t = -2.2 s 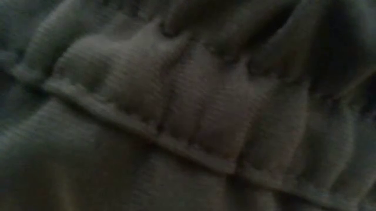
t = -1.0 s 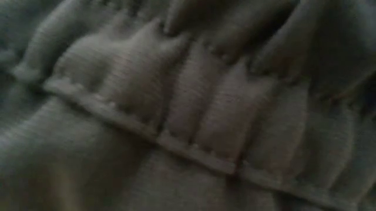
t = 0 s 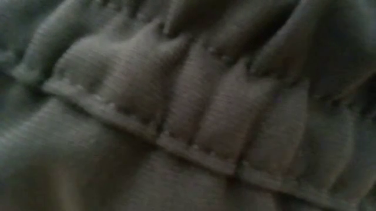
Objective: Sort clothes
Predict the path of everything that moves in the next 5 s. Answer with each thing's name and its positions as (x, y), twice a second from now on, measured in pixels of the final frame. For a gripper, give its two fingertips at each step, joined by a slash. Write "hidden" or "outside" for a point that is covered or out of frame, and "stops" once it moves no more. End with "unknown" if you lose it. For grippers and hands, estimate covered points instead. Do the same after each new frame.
dark drawstring shorts: (190, 102) (190, 102) (190, 102) (189, 104) (188, 105) (188, 105) (188, 105) (188, 105) (169, 93) (150, 65) (172, 44)

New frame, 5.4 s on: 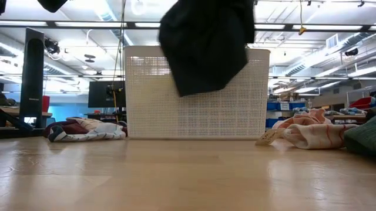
dark drawstring shorts: (206, 28) (229, 20) (226, 15) (227, 22) (224, 26) (196, 38) (191, 48) (194, 54) (203, 73) (210, 88) (210, 89)
white perforated laundry basket: (197, 93) (197, 93) (197, 93) (197, 93) (197, 93) (197, 93) (197, 93) (199, 93) (204, 94) (207, 94) (207, 94)
left gripper: outside (102, 11)/(100, 1) (116, 25)/(117, 15) (119, 28)/(120, 19) (119, 28)/(120, 20) (117, 29)/(119, 20) (113, 32)/(115, 23) (111, 33)/(113, 24) (111, 28)/(112, 19) (110, 24)/(112, 15) (110, 24)/(113, 16)
right gripper: outside outside outside outside outside outside (201, 15)/(204, 16) (195, 22)/(198, 24) (209, 53)/(213, 55) (217, 76)/(222, 78) (203, 68)/(214, 72)

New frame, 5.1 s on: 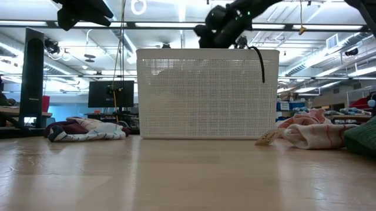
left gripper: (110, 24)/(113, 16) (100, 26)/(102, 17) (91, 20)/(90, 11) (91, 20)/(89, 11) (91, 20)/(89, 11) (91, 20)/(89, 11) (91, 20)/(89, 11) (91, 20)/(90, 12) (93, 21)/(92, 13) (94, 22)/(96, 14) (95, 23)/(97, 15)
right gripper: (200, 66)/(213, 70) (211, 36)/(220, 41) (222, 9)/(231, 16) (247, 6)/(256, 12) (263, 25)/(273, 30) (264, 39)/(273, 43) (256, 46)/(261, 48) (242, 43)/(245, 45) (223, 38)/(226, 39) (226, 68)/(232, 70) (228, 67)/(246, 71)

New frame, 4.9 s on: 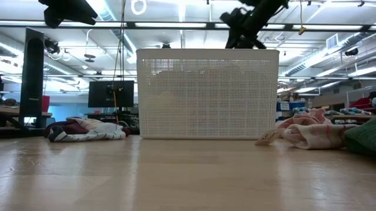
pink cloth: (304, 123) (304, 123) (304, 123) (303, 121) (301, 113) (299, 104) (286, 75) (250, 40) (224, 41) hidden hidden
left gripper: (95, 23)/(97, 15) (96, 22)/(98, 14) (96, 21)/(98, 14) (97, 21)/(99, 13) (97, 21)/(99, 13) (97, 21)/(99, 13) (97, 21)/(99, 13) (97, 21)/(99, 13) (97, 21)/(99, 13) (97, 22)/(99, 13) (96, 31)/(98, 23)
right gripper: (223, 64)/(241, 68) (249, 79)/(268, 81) (275, 93)/(294, 95) (296, 102)/(314, 103) (293, 88)/(305, 89) (291, 74)/(297, 75) (276, 40)/(279, 41) (239, 3)/(243, 4) (211, 26)/(218, 28) (207, 60)/(222, 65) (214, 35)/(226, 42)

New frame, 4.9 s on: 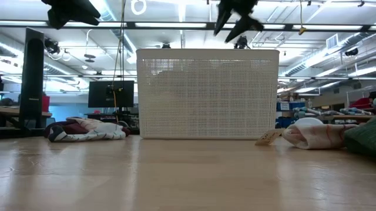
white patterned sock with dark toe: (89, 134) (89, 134) (89, 134) (89, 134) (89, 135) (97, 123) (136, 65) (168, 18) hidden hidden hidden
left gripper: (99, 23)/(100, 16) (86, 62)/(90, 52) (73, 100)/(79, 89) (71, 120)/(77, 111) (75, 128)/(80, 123) (87, 122)/(91, 121) (129, 60)/(132, 58) (163, 14)/(165, 11) (162, 34)/(167, 29) (124, 34)/(129, 30) (105, 62)/(111, 58)
right gripper: (214, 35)/(226, 42) outside outside outside outside outside outside outside (322, 40)/(324, 49) (314, 35)/(317, 43) (303, 30)/(305, 38)

